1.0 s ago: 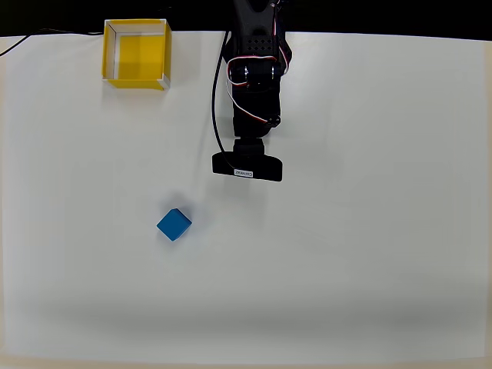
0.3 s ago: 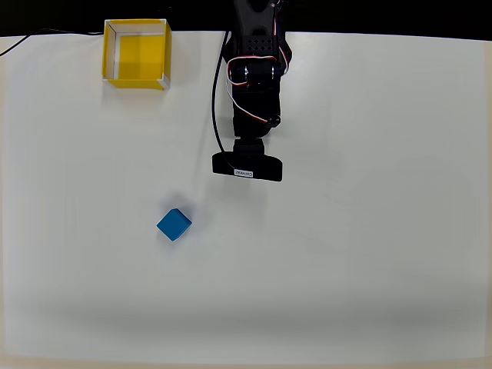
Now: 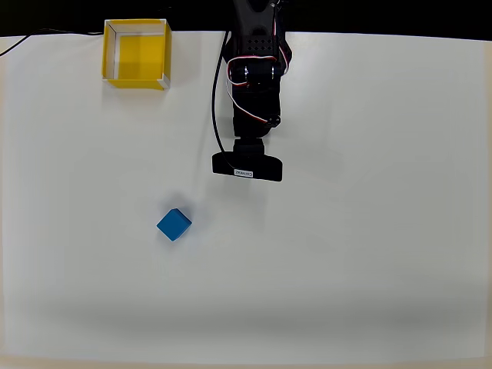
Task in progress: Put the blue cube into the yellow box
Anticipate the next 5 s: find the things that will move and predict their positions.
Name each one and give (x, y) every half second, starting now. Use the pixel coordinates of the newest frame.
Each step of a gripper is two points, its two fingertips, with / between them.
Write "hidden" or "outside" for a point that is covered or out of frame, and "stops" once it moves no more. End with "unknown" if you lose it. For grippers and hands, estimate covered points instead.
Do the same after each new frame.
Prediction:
blue cube: (174, 224) (174, 224) (174, 224) (174, 224) (174, 224) (174, 224) (174, 224) (168, 222) (169, 221) (156, 204) (125, 169)
gripper: (252, 138)/(252, 138) (252, 140)/(252, 140) (245, 170)/(265, 173) (211, 210)/(254, 221) (152, 200)/(192, 224) (144, 222)/(183, 247) (151, 225)/(185, 247) (150, 227)/(173, 242) (159, 224)/(177, 235) (160, 223)/(178, 234) (134, 219)/(152, 232)

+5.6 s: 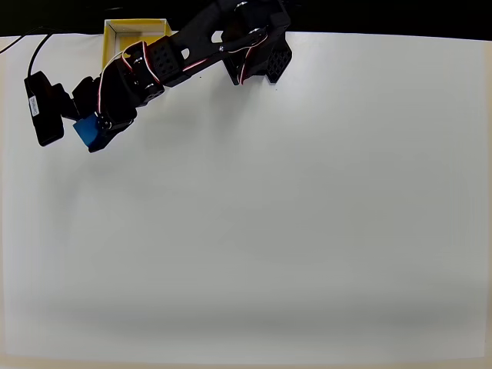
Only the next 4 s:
blue cube: (89, 130) (109, 83) (121, 54) (123, 52) (124, 49) stops
gripper: (76, 123)/(85, 143) (98, 62)/(101, 84) (116, 43)/(115, 64) (127, 39)/(126, 69) (129, 41)/(130, 69) (129, 44)/(129, 44) (154, 134)/(154, 134) (232, 164)/(232, 164) (252, 142)/(252, 142)

